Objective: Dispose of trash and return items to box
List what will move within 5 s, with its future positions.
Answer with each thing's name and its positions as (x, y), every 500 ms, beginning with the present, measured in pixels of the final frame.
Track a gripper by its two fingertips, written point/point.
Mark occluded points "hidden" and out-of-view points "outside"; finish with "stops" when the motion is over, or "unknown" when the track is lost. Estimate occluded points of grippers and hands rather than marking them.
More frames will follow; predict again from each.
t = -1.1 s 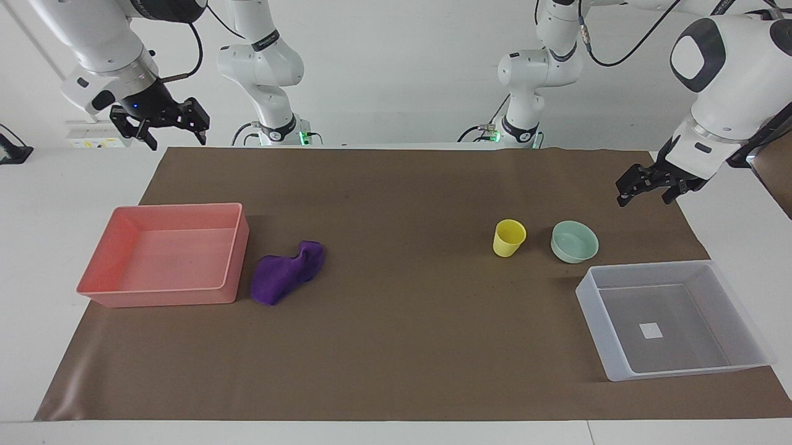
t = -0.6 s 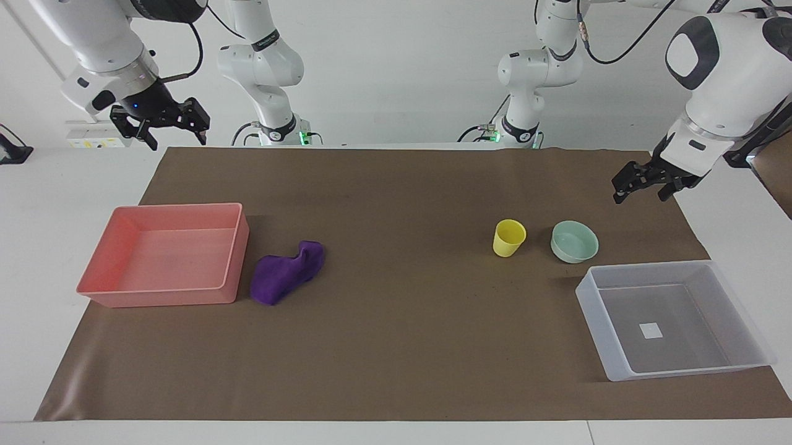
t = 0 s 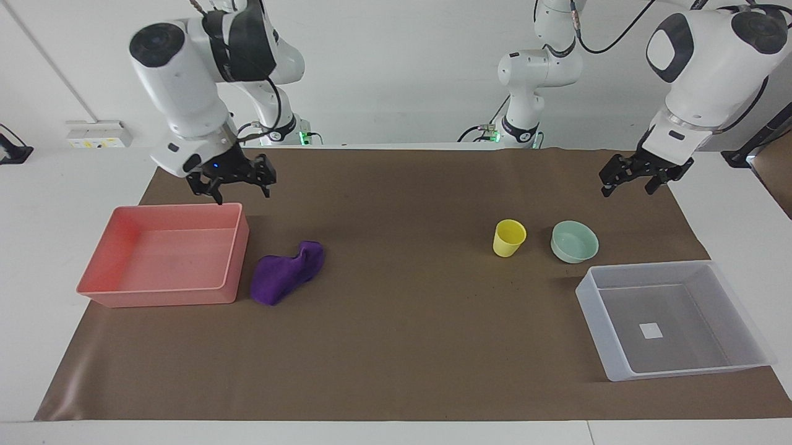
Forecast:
purple cloth: (286, 273) (286, 273) (286, 273) (286, 274) (294, 260) (234, 239) (201, 226) (165, 233) (182, 248) stops
mint green bowl: (574, 241) (574, 241) (574, 241) (574, 241) (566, 230) (585, 214) (628, 257) (658, 319) (648, 324) stops
robot's left gripper: (610, 193)/(650, 190) (584, 225)/(618, 221) (584, 231)/(612, 224) (574, 232)/(600, 225) (578, 232)/(581, 231) (603, 208)/(604, 208) (654, 256)/(655, 256) (664, 312)/(665, 311) (652, 317)/(662, 310) (645, 288)/(672, 274) (531, 237)/(561, 228)
robot's right gripper: (220, 201)/(264, 194) (262, 245)/(300, 240) (279, 263)/(314, 257) (290, 262)/(304, 260) (280, 235)/(282, 235) (223, 204)/(225, 204) (180, 191)/(182, 192) (153, 209)/(155, 209) (164, 225)/(169, 225) (143, 205)/(182, 204) (164, 171)/(208, 167)

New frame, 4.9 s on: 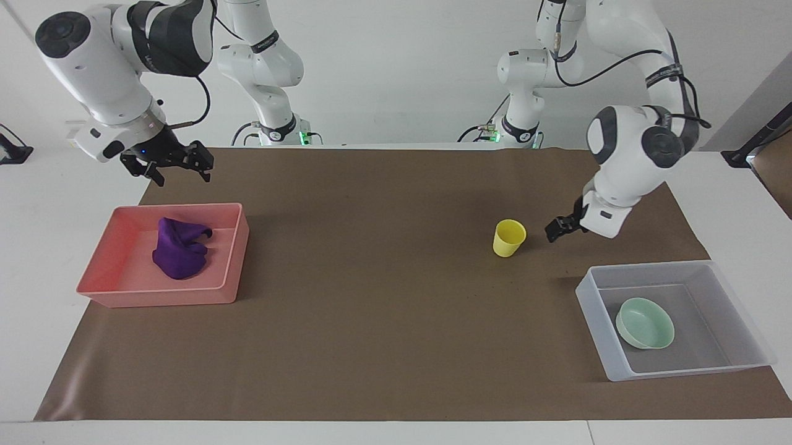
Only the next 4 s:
yellow cup: (509, 237) (508, 237) (507, 235) (545, 239) (628, 275) (677, 316) (662, 322) stops
robot's left gripper: (555, 240)/(585, 231) (512, 231)/(538, 222) (519, 229)/(523, 227) (543, 232)/(545, 231) (650, 257)/(651, 256) (685, 303)/(685, 302) (663, 307)/(669, 300) (664, 276)/(682, 255) (622, 182)/(653, 171)
robot's right gripper: (163, 183)/(206, 179) (165, 140)/(210, 136) (169, 134)/(214, 129) (169, 134)/(214, 129) (159, 133)/(204, 129) stops

